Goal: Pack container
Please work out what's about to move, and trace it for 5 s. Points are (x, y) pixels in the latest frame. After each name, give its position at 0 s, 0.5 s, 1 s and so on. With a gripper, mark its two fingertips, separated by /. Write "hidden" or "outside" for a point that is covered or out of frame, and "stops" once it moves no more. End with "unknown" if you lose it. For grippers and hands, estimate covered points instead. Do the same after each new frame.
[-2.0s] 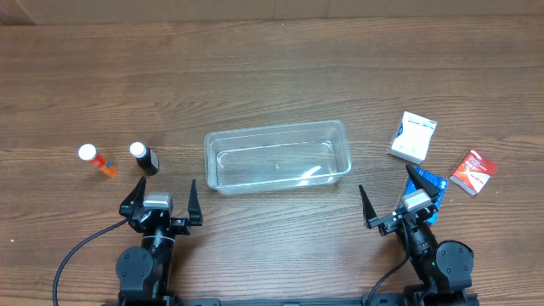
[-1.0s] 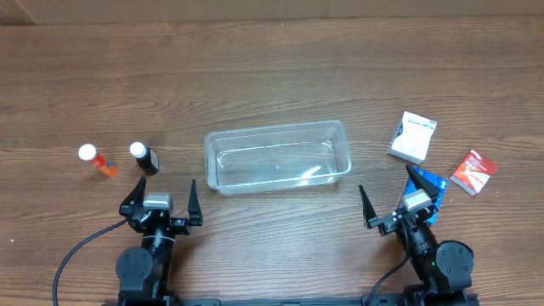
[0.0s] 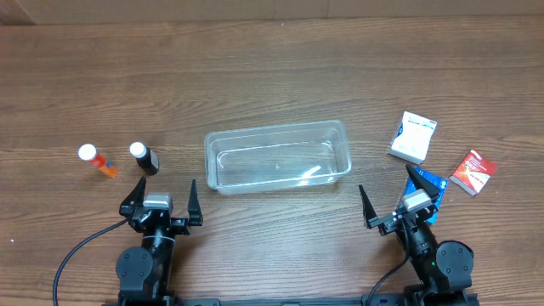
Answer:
dark bottle with white cap: (144, 159) (144, 159) (144, 159) (144, 159) (144, 159) (144, 159) (144, 159) (144, 159) (167, 159) (204, 158) (230, 156)
robot's left gripper: (146, 179)/(193, 182) (147, 180)/(193, 182) (134, 183)/(183, 182) (129, 172)/(180, 167) (111, 169)/(158, 153) (123, 161)/(164, 147) (128, 148)/(148, 141) (135, 152)/(144, 149) (161, 124)/(172, 122) (219, 143)/(230, 142) (221, 145)/(231, 142)
robot's right gripper: (362, 187)/(406, 167) (364, 185)/(408, 168) (370, 175)/(413, 162) (367, 150)/(410, 145) (367, 149)/(410, 146) stops

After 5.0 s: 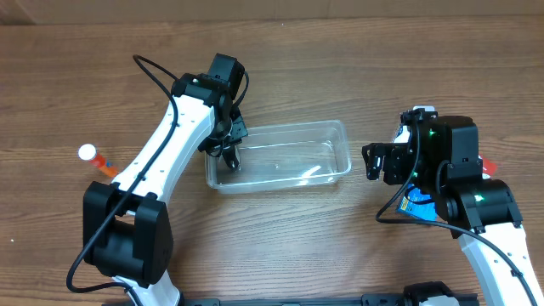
dark bottle with white cap: (230, 156) (226, 158) (221, 158) (219, 158) (218, 157) (218, 157) (218, 157) (218, 157) (218, 157) hidden hidden
orange tube with white cap: (98, 161) (98, 161) (98, 161) (98, 161) (98, 161) (98, 161) (98, 162) (101, 167) (118, 171) (191, 170) (219, 170)
robot's left gripper: (221, 145)/(231, 142) (218, 149)/(228, 146) (214, 146)/(223, 143) (207, 148)/(229, 141) (141, 135)/(187, 114) (57, 167)/(93, 131) (80, 177)/(112, 147) (92, 164)/(102, 154) (106, 154)/(114, 147) (206, 157)/(216, 155) (211, 165)/(220, 163)

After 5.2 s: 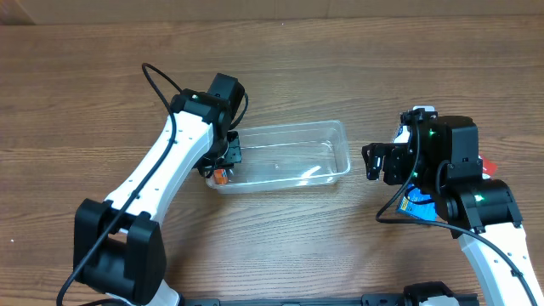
white box: (412, 138) (412, 138) (412, 138) (412, 138) (412, 138) (414, 140) (393, 131) (358, 113) (324, 149) (321, 148) (316, 155)
robot's left gripper: (213, 167)/(222, 165) (206, 169)/(229, 166) (192, 129)/(220, 126) (102, 121)/(136, 101) (104, 119)/(138, 100) stops
robot's right gripper: (365, 152)/(408, 149) (365, 152)/(408, 149) (365, 152)/(408, 149) (420, 101)/(466, 118) (406, 121)/(445, 137) (398, 135)/(434, 148) (401, 136)/(427, 145) (342, 119)/(375, 118) (310, 154)/(339, 150) (308, 152)/(337, 147) (301, 160)/(335, 155)

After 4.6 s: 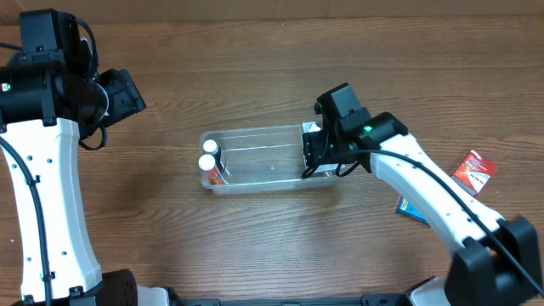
white box: (320, 148) (315, 156) stops
blue box: (422, 196) (422, 196) (422, 196) (422, 196) (422, 196) (421, 196) (393, 147) (287, 137) (283, 152) (280, 162) (280, 162)
robot's right gripper: (307, 154)/(335, 149) (299, 160)/(336, 154) (339, 98)/(385, 101) (430, 149)/(469, 174) (406, 184)/(443, 203) (404, 195)/(431, 208) (405, 154)/(434, 165) (277, 148)/(307, 140) (267, 168)/(297, 161) (264, 169)/(299, 160) (318, 97)/(365, 99)

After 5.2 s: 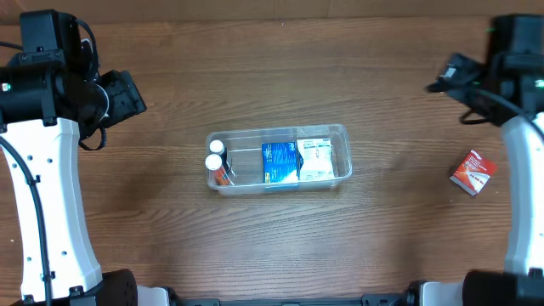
red and white box: (473, 172) (473, 172) (473, 172) (473, 172) (459, 163) (409, 115) (332, 147) (319, 155) (317, 157) stops
robot's left gripper: (106, 118)/(141, 100) (106, 118)/(141, 100) (106, 118)/(141, 100) (106, 119)/(141, 101) (106, 119)/(141, 101) (106, 119)/(141, 101) (106, 119)/(141, 101) (106, 119)/(141, 101) (128, 97)/(179, 85) (136, 104)/(187, 101) (125, 190)/(179, 190)
robot's right gripper: (451, 81)/(497, 106) (484, 147)/(519, 175) (459, 160)/(491, 185) (455, 164)/(486, 188) (457, 167)/(479, 185) (403, 112)/(435, 119) (306, 153)/(335, 147) (300, 161)/(339, 154) (368, 81)/(415, 85) (394, 89)/(442, 98) (403, 157)/(450, 168)

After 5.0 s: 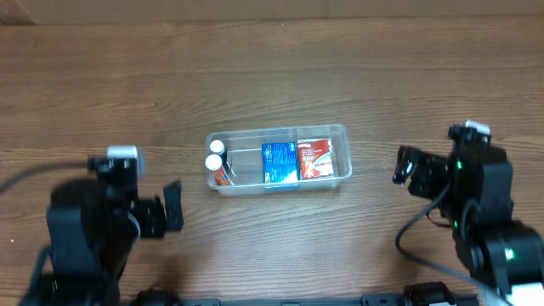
robot's left gripper: (125, 185)/(179, 185) (130, 207)/(182, 208) (130, 207)/(182, 208) (130, 208)/(182, 208) (130, 208)/(182, 208) (130, 208)/(182, 208) (130, 209)/(182, 209) (144, 185)/(191, 187) (146, 181)/(192, 183) stops
robot's right gripper: (402, 153)/(450, 164) (404, 174)/(452, 186) (398, 173)/(446, 177) (382, 183)/(427, 175) (372, 179)/(416, 168) stops

